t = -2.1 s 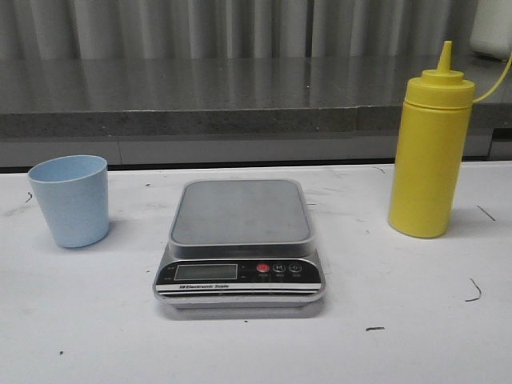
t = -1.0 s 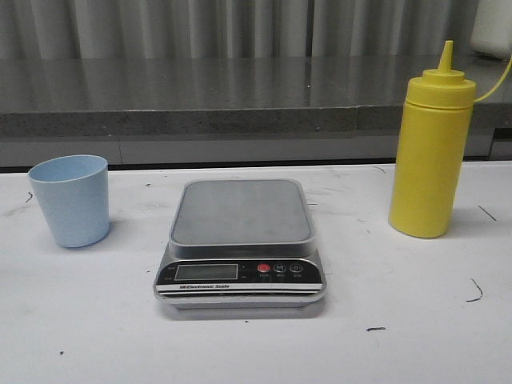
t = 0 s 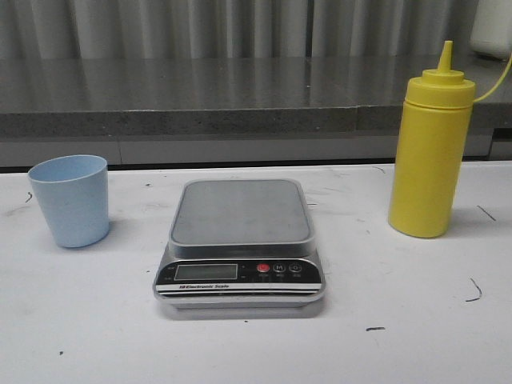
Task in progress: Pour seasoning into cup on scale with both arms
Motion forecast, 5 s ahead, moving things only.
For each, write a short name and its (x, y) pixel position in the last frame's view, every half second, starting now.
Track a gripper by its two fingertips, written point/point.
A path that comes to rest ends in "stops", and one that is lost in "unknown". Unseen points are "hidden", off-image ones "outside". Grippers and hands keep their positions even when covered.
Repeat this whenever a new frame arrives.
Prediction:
light blue cup: (71, 201) (71, 201) (71, 201) (71, 201) (71, 201) (72, 198) (81, 190) (178, 137) (233, 149) (231, 166) (230, 166)
robot's left gripper: outside outside outside outside (12, 151)/(53, 153) (37, 181)/(61, 183) (47, 172)/(49, 172) (146, 76)/(148, 76) (208, 134)/(210, 134) (201, 145)/(218, 148) (168, 60)/(200, 61)

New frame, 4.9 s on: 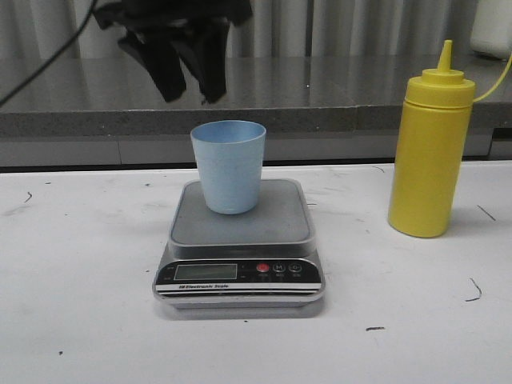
yellow squeeze bottle: (430, 151) (430, 151) (430, 151) (430, 151) (430, 151) (430, 151) (430, 151) (430, 151) (427, 148) (415, 137) (390, 116)
robot's left gripper: (181, 89)/(211, 91) outside outside stops
robot's right gripper: outside outside outside outside outside (479, 173)/outside (439, 176)/(503, 175) (409, 154)/(468, 155) (384, 162)/(436, 164) (391, 153)/(434, 152) (395, 83)/(431, 59)

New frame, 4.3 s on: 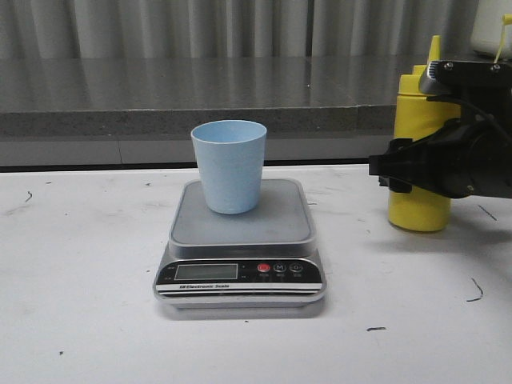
yellow squeeze bottle: (425, 146) (400, 124) (374, 102) (353, 80) (349, 61) (348, 59) (359, 81) (412, 79) (475, 76) (440, 112) (418, 135)
robot's right gripper: (390, 162)/(431, 163) (391, 83)/(433, 72) (378, 84)/(398, 46) (370, 111)/(361, 67) (367, 77)/(350, 34) (367, 76)/(349, 32) (364, 106)/(370, 60) (388, 109)/(420, 76) (451, 117)/(496, 107) (397, 143)/(435, 136) (381, 158)/(417, 151)

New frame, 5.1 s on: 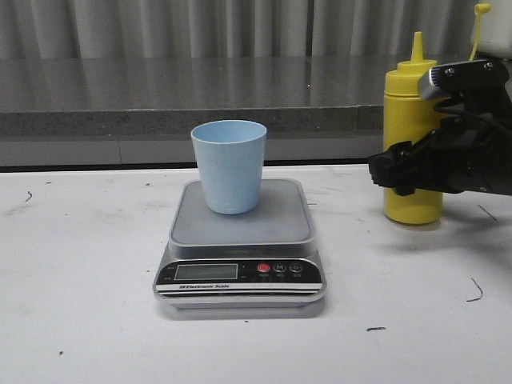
yellow squeeze bottle: (415, 139) (417, 143) (419, 147) stops
robot's right gripper: (380, 160)/(415, 153) (379, 173)/(423, 166) (396, 178)/(449, 172) outside outside outside stops

